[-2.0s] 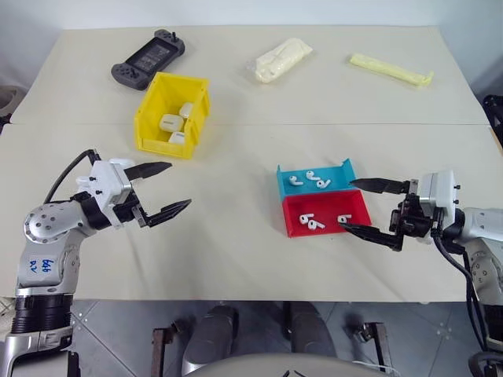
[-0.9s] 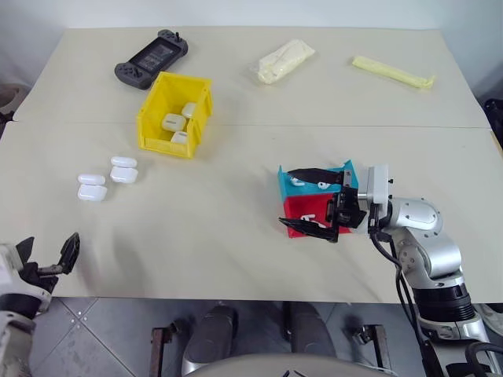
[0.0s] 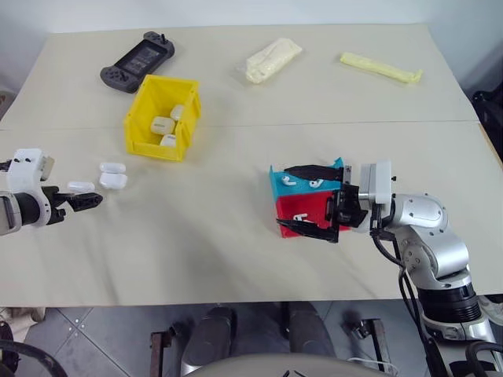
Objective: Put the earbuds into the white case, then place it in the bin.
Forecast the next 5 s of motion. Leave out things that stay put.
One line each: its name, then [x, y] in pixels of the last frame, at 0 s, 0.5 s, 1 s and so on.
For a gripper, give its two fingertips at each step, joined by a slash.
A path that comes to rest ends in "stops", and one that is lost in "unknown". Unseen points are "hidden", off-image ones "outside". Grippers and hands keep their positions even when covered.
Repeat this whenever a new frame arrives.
white earbud charging case: [81, 195] [82, 194] [138, 195] [207, 197] [282, 207] [296, 212] [286, 212] [286, 210] stops
white earbud: [316, 183] [317, 183] [320, 184] [323, 185] [323, 185] [322, 185] [328, 186] [326, 186] stops
left gripper: [96, 195]/[103, 199] [99, 194]/[106, 196] [145, 191]/[156, 203] [207, 187]/[224, 211] [275, 189]/[296, 228] [289, 195]/[307, 234] [281, 194]/[299, 232] [280, 192]/[300, 229] [279, 191]/[301, 226] [279, 189]/[302, 224] [281, 190]/[302, 229]
right gripper: [283, 170]/[276, 220] [279, 174]/[272, 225] [307, 180]/[295, 228] [342, 188]/[324, 230] [394, 201]/[368, 237] [396, 213]/[382, 254] [343, 199]/[346, 242] [341, 204]/[344, 236] [340, 210]/[342, 230] [337, 215]/[340, 225] [334, 207]/[336, 218]

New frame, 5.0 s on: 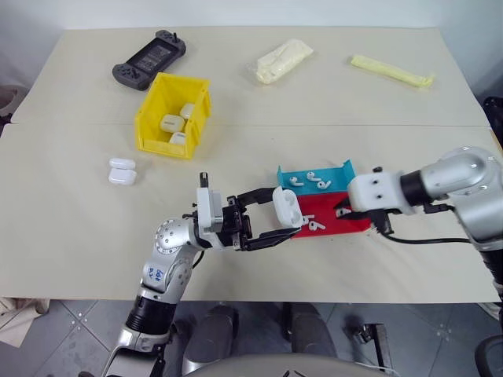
white earbud charging case: [288, 208] [284, 202] [282, 188] [284, 185] [286, 188] [280, 188] [267, 191] [267, 192] [264, 191] [261, 192] [258, 189]
white earbud: [343, 212] [316, 162] [302, 152] [294, 160] [292, 174] [283, 178] [269, 184] [268, 185] [266, 183] [262, 184] [259, 181]
left gripper: [281, 190]/[302, 229] [279, 185]/[297, 224] [276, 172]/[296, 210] [277, 169]/[298, 207] [280, 173]/[299, 211] [273, 174]/[292, 211] [262, 178]/[280, 212] [261, 180]/[280, 211] [259, 179]/[279, 209] [254, 180]/[276, 209] [252, 178]/[273, 206]
right gripper: [334, 207]/[336, 218] [315, 153]/[309, 165] [302, 143]/[295, 155] [294, 151]/[286, 163] [292, 164]/[285, 177] [328, 160]/[313, 192] [404, 180]/[382, 217] [357, 148]/[347, 187] [318, 153]/[322, 185] [312, 167]/[319, 183] [309, 172]/[317, 186]

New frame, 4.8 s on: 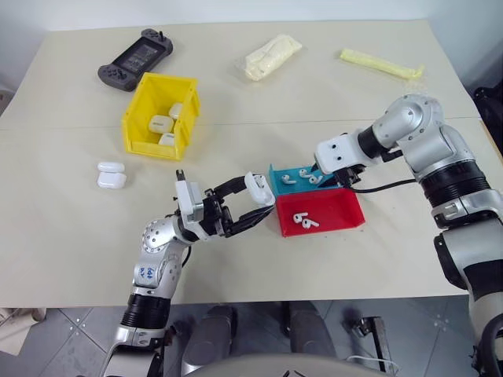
white earbud charging case: [259, 189] [257, 189] [255, 188] [254, 187] [260, 183] [274, 175] [280, 170] [279, 168] stops
white earbud: [260, 181] [258, 181] [256, 180] [255, 179] [261, 174] [275, 167] [283, 162] [282, 160] stops
white earbud: [316, 180] [315, 180] [315, 180] [319, 165] [319, 153] [308, 155] [295, 164] [289, 169] [291, 173] [289, 175] [288, 177]
left gripper: [253, 178]/[274, 207] [250, 178]/[272, 206] [248, 177]/[270, 204] [247, 177]/[269, 203] [253, 171]/[274, 199] [267, 162]/[287, 193] [273, 158]/[294, 189] [272, 157]/[293, 187] stops
right gripper: [310, 171]/[317, 186] [308, 173]/[317, 186] [307, 175]/[315, 185] [312, 161]/[316, 171] [315, 149]/[313, 160] [308, 151]/[303, 161] [297, 161]/[291, 169] [292, 165]/[285, 173] [295, 167]/[283, 183] [323, 172]/[312, 190] [307, 182]/[301, 191]

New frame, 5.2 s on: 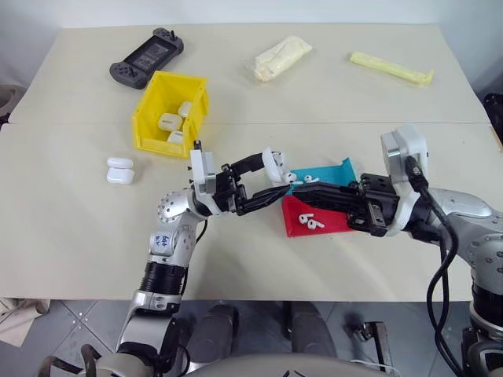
white earbud charging case: [277, 167] [276, 169] [276, 171] [276, 172] [276, 172] [264, 187] [245, 211] [278, 201] [280, 202] [229, 172] [152, 125]
white earbud: [279, 159] [278, 160] [278, 163] [279, 164] [279, 164] [268, 179] [251, 204] hidden hidden hidden hidden
white earbud: [288, 177] [288, 178] [288, 180] [287, 178] [287, 177] [273, 194] [251, 218] hidden hidden hidden hidden
left gripper: [270, 156]/[291, 186] [269, 158]/[290, 188] [270, 161]/[290, 190] [270, 161]/[290, 190] [270, 162]/[290, 191] [261, 175]/[276, 205] [246, 196]/[253, 228] [279, 187]/[285, 219] [282, 186]/[287, 218] [225, 161]/[240, 183] [137, 124]/[167, 127]
right gripper: [296, 187]/[292, 192] [292, 184]/[289, 188] [296, 183]/[292, 188] [294, 182]/[291, 187] [293, 181]/[290, 186] [315, 190]/[312, 195] [352, 206]/[350, 210] [287, 195]/[284, 200] [295, 200]/[293, 204] [325, 189]/[314, 206] [353, 169]/[327, 207]

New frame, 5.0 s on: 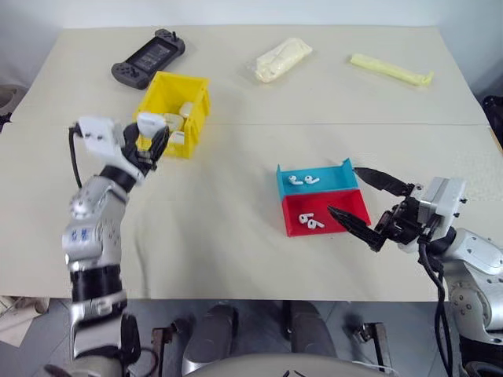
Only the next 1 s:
white earbud charging case: [152, 125] [165, 103] [172, 125]
white earbud: [311, 180] [306, 179] [301, 178]
left gripper: [137, 124]/[167, 127] [153, 101]/[180, 101] [155, 146]/[183, 171]

